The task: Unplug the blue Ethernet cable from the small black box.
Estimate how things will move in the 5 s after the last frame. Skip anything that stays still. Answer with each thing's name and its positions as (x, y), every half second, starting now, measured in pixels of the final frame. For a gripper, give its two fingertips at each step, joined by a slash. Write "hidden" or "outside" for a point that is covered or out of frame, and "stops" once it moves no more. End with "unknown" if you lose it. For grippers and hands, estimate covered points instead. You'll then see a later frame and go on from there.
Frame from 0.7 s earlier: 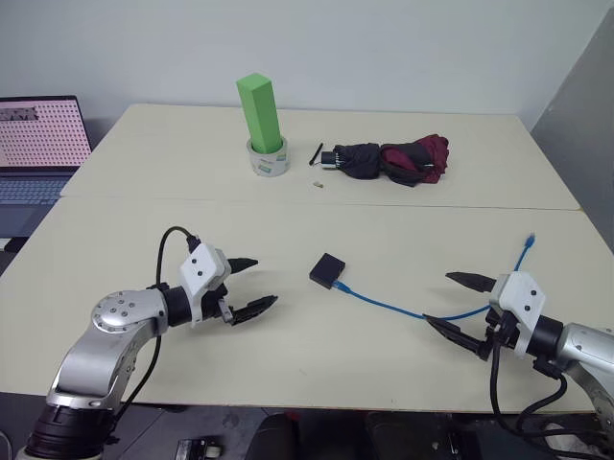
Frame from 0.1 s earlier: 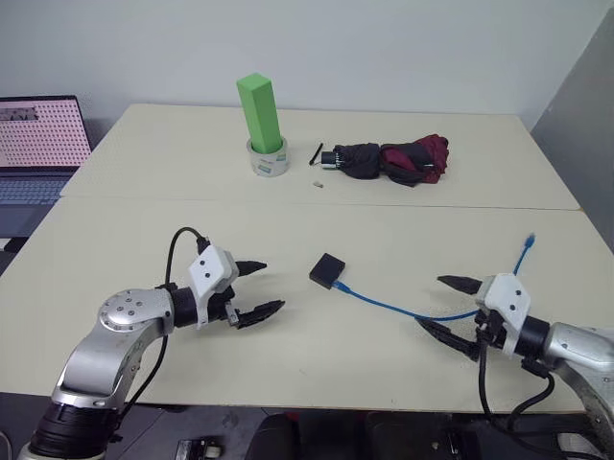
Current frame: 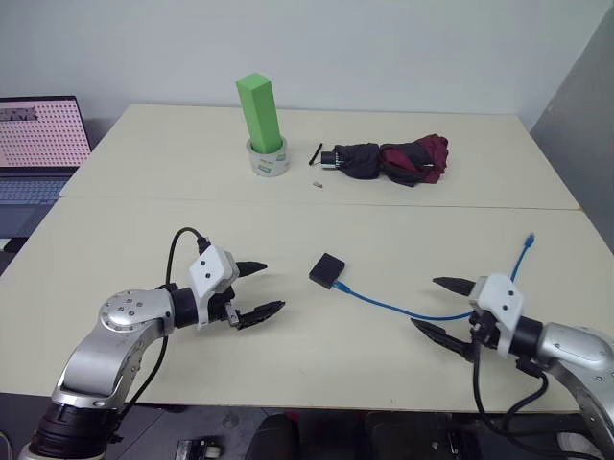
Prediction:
small black box: (327, 270) (327, 270) (327, 270) (331, 265) (331, 256) (319, 254) (314, 260) (319, 264) (323, 268) stops
blue Ethernet cable: (448, 317) (448, 317) (448, 317) (452, 314) (455, 303) (446, 292) (441, 291) (444, 292) (447, 293) stops
left gripper: (268, 265)/(286, 303) (272, 274)/(285, 315) (276, 283)/(284, 326) (279, 276)/(287, 313) (292, 260)/(303, 287) (316, 253)/(322, 269) (322, 260)/(323, 270) (326, 266)/(326, 276) (330, 273)/(329, 282) stops
right gripper: (432, 280)/(410, 318) (390, 281)/(375, 309) (348, 282)/(340, 299) (346, 278)/(344, 284) (351, 265)/(349, 270) (343, 257)/(342, 265) (341, 260)/(339, 270) (348, 263)/(343, 281) (355, 265)/(347, 292) (349, 267)/(341, 294) (345, 275)/(340, 290)

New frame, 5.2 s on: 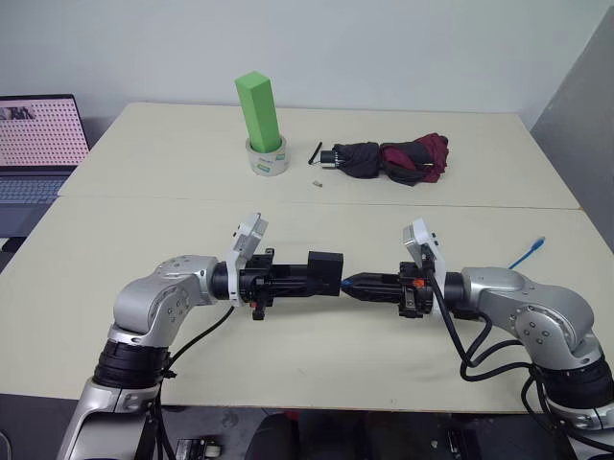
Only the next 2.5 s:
small black box: (324, 273) (328, 280) (316, 275) (306, 268) (270, 240) (248, 224)
blue Ethernet cable: (450, 293) (452, 295) (492, 282) (516, 277) stops
left gripper: (332, 278)/(331, 287) (335, 285)/(334, 294) (322, 278)/(321, 287) (311, 270)/(311, 279) (271, 237)/(276, 244) (245, 218)/(254, 225)
right gripper: (343, 281)/(342, 287) (347, 287)/(345, 295) (393, 249)/(393, 255) (426, 227)/(424, 236) (390, 227)/(378, 253) (369, 227)/(351, 263)

